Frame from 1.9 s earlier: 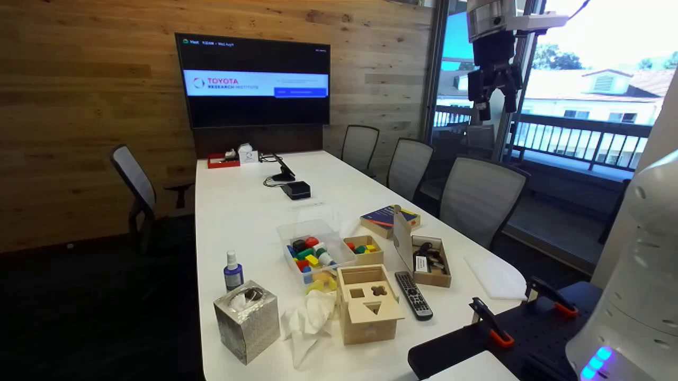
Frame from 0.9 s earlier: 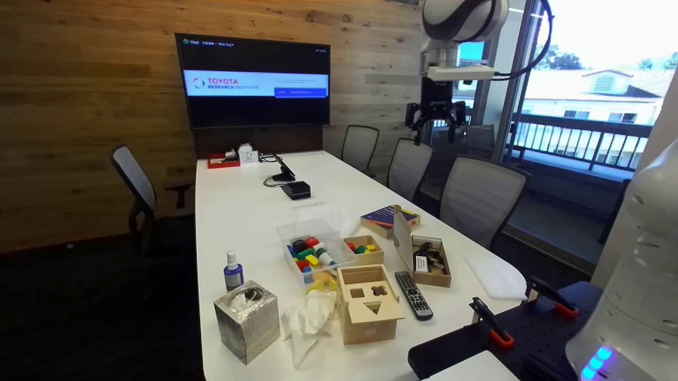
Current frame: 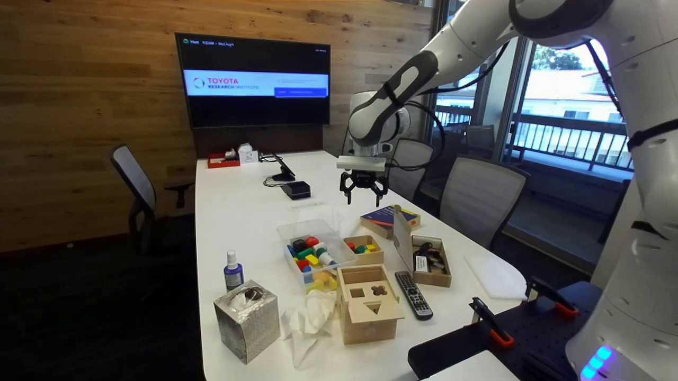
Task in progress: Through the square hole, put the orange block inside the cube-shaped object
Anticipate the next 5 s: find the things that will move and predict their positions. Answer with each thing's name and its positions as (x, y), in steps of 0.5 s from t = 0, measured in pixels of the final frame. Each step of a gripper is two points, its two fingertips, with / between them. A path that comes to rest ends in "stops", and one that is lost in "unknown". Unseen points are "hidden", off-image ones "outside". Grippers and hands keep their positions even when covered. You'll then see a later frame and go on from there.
gripper: (376, 206)/(350, 203) (367, 220)/(344, 215) (364, 232)/(343, 224) (362, 240)/(343, 231) (365, 246)/(347, 236) (361, 250)/(345, 239) (361, 251)/(346, 240) (360, 252)/(346, 241) (359, 252)/(347, 241) (362, 256)/(351, 244) (365, 259)/(354, 247)

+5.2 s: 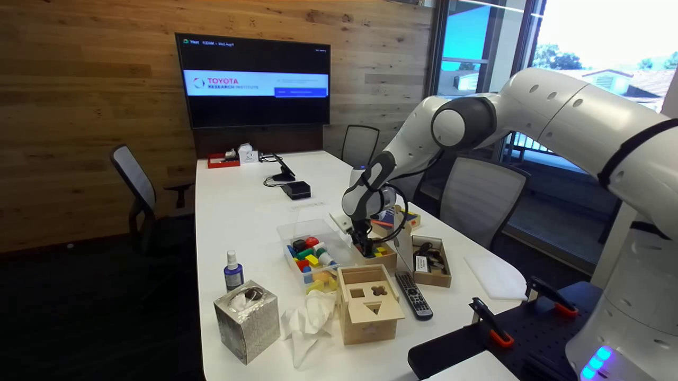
orange block: (360, 250) (361, 250) (361, 250) (358, 236) (354, 233) (352, 242) (356, 255) (360, 267) (361, 274) (359, 276) (356, 285)
gripper: (364, 258)/(356, 248) (363, 258)/(359, 253) (364, 257)/(360, 252) (360, 238)/(354, 234) (358, 233)/(350, 229) (356, 247)/(345, 244) (364, 262)/(352, 260) (368, 275)/(355, 273) (368, 276)/(354, 274) (365, 278)/(352, 277) (360, 288)/(346, 288)

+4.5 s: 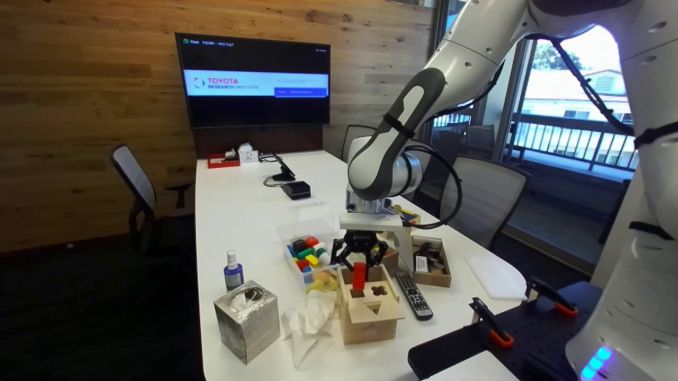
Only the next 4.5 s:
orange block: (359, 276) (356, 286) (358, 284) (358, 283) (357, 285) (357, 285) (356, 288) (368, 312) stops
gripper: (365, 278)/(351, 278) (360, 288)/(346, 288) (363, 286)/(349, 287) (364, 283)/(351, 284) (363, 284)/(350, 285) (362, 286)/(349, 287) (362, 287)/(348, 288) (367, 283)/(341, 285) (369, 273)/(338, 275) (380, 240)/(350, 240)

